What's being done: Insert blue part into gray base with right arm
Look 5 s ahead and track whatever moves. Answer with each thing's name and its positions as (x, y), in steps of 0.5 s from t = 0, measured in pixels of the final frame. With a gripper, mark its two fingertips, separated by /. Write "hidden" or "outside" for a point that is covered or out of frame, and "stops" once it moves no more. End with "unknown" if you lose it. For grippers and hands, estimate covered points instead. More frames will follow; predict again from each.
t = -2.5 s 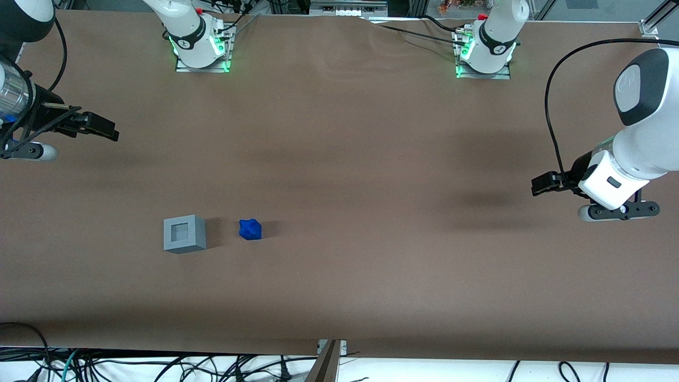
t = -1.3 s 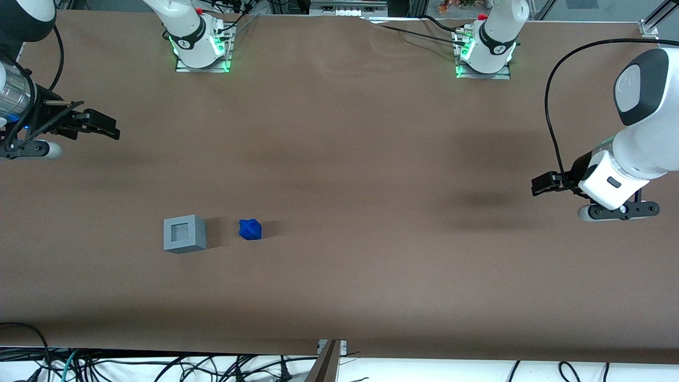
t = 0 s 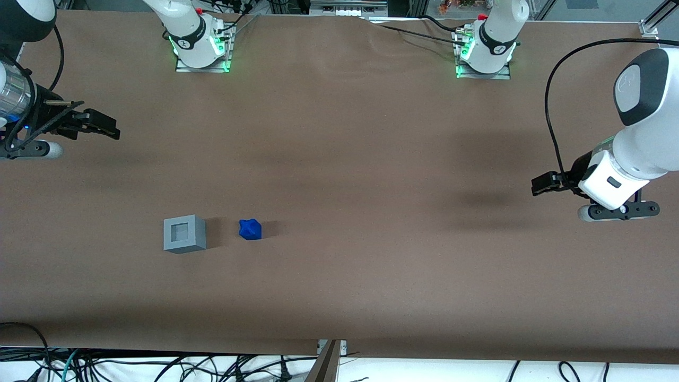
gripper: (79, 137)/(117, 136) (80, 139)/(118, 138) (121, 162)/(156, 160) (180, 183)/(210, 183) (231, 205)/(259, 203) (233, 228)/(262, 225) (234, 232)/(259, 231) (239, 231)/(264, 231) (238, 233)/(261, 233) (239, 233)/(259, 233) (239, 233)/(255, 233)

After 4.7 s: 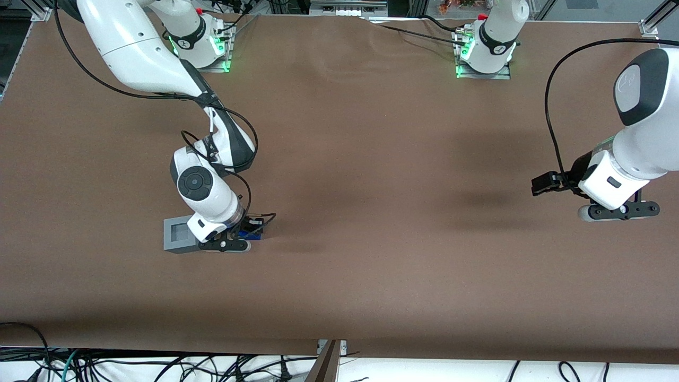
blue part: (250, 229) (241, 230) (192, 228) (172, 226) stops
gripper: (241, 233)/(258, 234) (231, 233)/(247, 233) (184, 233)/(201, 230) (164, 231)/(181, 226) (162, 232)/(178, 227) (165, 235)/(182, 230) (164, 236)/(181, 232) (166, 236)/(182, 233) (163, 237)/(186, 233) (156, 239)/(187, 233) (120, 213)/(157, 207)

